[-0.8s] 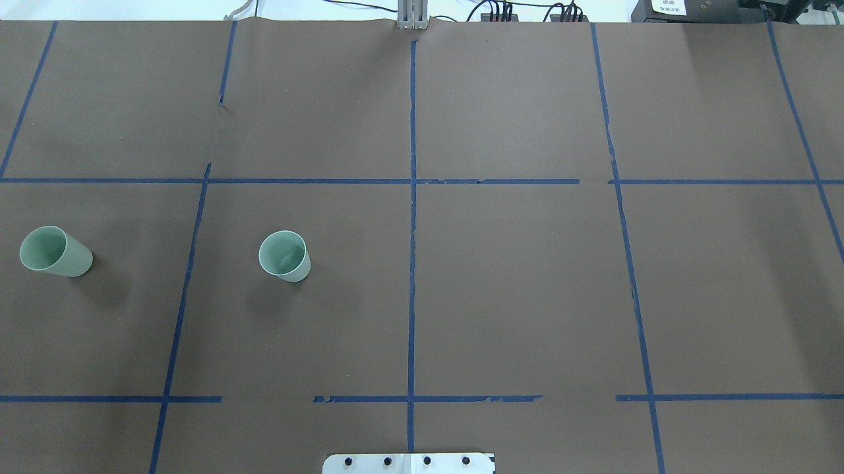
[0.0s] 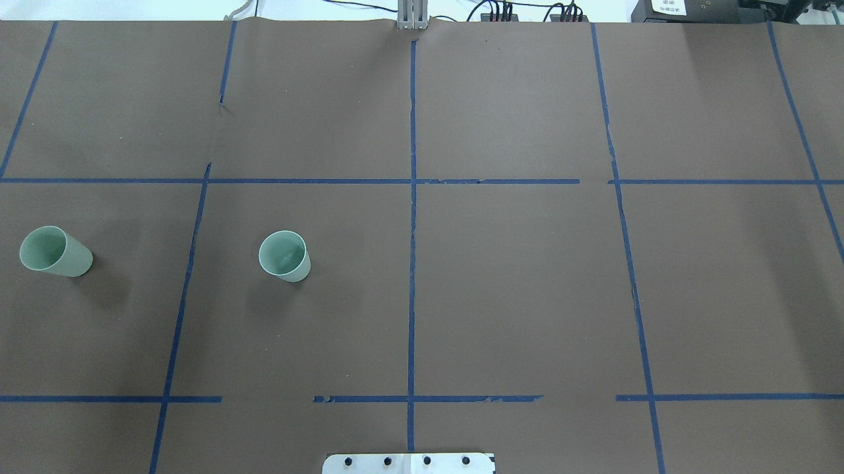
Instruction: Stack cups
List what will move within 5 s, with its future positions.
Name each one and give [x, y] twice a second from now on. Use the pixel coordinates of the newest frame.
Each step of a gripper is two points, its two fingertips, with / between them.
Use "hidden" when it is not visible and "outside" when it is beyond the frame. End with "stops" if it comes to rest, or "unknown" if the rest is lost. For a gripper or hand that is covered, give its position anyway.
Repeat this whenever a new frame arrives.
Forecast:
pale green cup: [55, 252] [55, 252] [55, 252] [55, 252] [58, 249] [69, 233] [104, 222] [199, 226] [265, 233] [277, 243] [281, 253]
robot's left gripper: outside outside [3, 238]/[46, 238] [31, 248]/[68, 248] [60, 254]/[66, 254] [68, 241]/[69, 241] [91, 213]/[92, 213] [196, 213]/[198, 213] [258, 240]/[259, 239] [258, 242]/[266, 239] [235, 245]/[280, 231]

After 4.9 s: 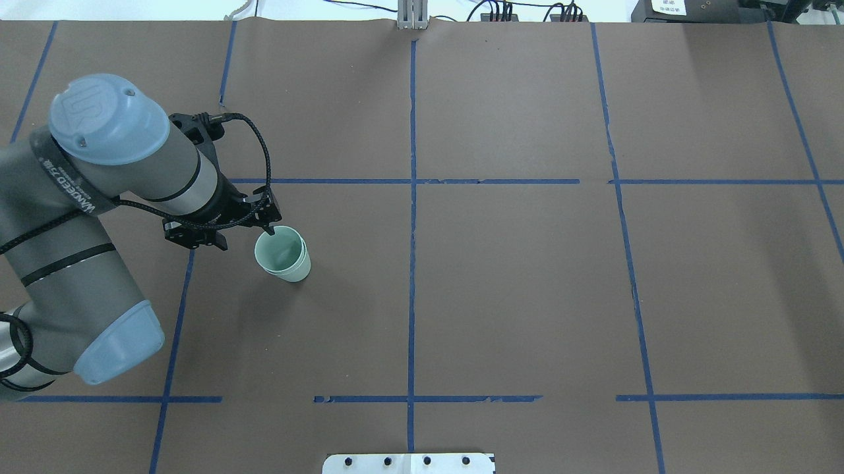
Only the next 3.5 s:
robot's left gripper: [243, 246]/[278, 234] [160, 214]/[216, 209] outside/[15, 192] outside outside stops

